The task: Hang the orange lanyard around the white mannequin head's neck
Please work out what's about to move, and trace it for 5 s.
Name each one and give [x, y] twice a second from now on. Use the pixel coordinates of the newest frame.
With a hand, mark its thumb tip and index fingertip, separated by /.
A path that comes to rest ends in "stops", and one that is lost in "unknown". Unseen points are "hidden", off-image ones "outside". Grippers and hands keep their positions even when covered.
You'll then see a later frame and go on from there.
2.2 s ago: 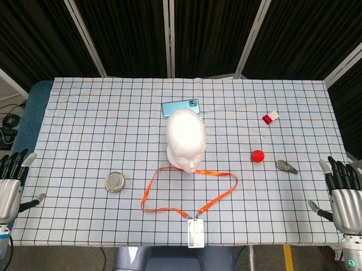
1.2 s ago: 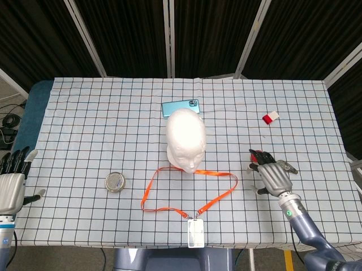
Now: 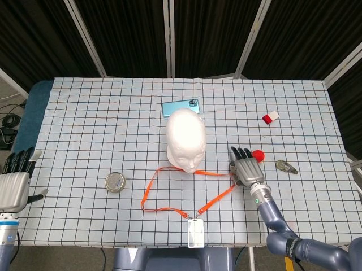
orange lanyard with badge holder: [190, 207] [190, 207] [190, 206] [190, 206] [190, 205] [191, 204] [191, 205] [190, 206] [190, 207] [191, 199] [194, 175]
left robot hand: [47, 190]/[40, 151] [72, 182]/[73, 153] [111, 176]/[115, 156] [147, 173]/[152, 159] [157, 173]/[161, 161] [158, 171]/[162, 164] [159, 170]/[161, 166] [156, 171]/[158, 170] [148, 173]/[151, 172] [145, 166]/[148, 165] [150, 150]/[152, 148]
right robot hand: [234, 178]/[232, 176] [233, 177]/[231, 175] [233, 175]/[231, 172] [232, 173]/[231, 170] [233, 170]/[232, 168] [235, 168]/[234, 166] [235, 169]/[234, 167] [234, 171]/[232, 169] [233, 176]/[231, 174] [230, 171]/[228, 169] [228, 152]/[226, 150]

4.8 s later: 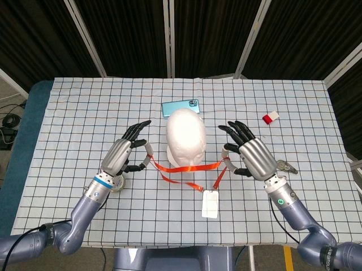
orange lanyard with badge holder: [193, 184] [196, 163] [194, 146] [192, 135] [191, 135] [199, 142] [210, 149] stops
left robot hand: [149, 157]/[152, 155] [151, 138]/[153, 136] [148, 120]/[150, 117] [144, 115]/[143, 102] [144, 118]/[138, 86] [141, 123]/[135, 87] [120, 132]/[116, 94] [90, 147]/[85, 107] [73, 169]/[67, 129] [65, 177]/[59, 138] [65, 177]/[59, 137]
right robot hand: [226, 160]/[224, 157] [231, 141]/[229, 139] [232, 119]/[231, 117] [232, 106]/[231, 100] [232, 107]/[235, 85] [240, 115]/[247, 76] [262, 127]/[263, 93] [269, 147]/[263, 124] [242, 174]/[234, 157] [229, 182]/[217, 168] [227, 183]/[214, 171]

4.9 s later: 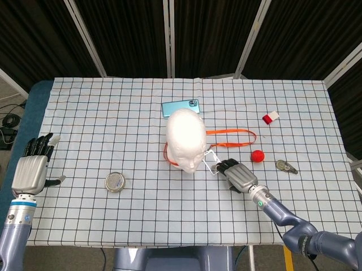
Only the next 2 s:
orange lanyard with badge holder: [210, 150] [210, 158] [208, 172] [206, 181] [206, 183]
right robot hand: [226, 180]/[213, 168] [232, 194]/[217, 185] [233, 216]/[218, 209] [235, 227]/[218, 221] [270, 206]/[251, 190]

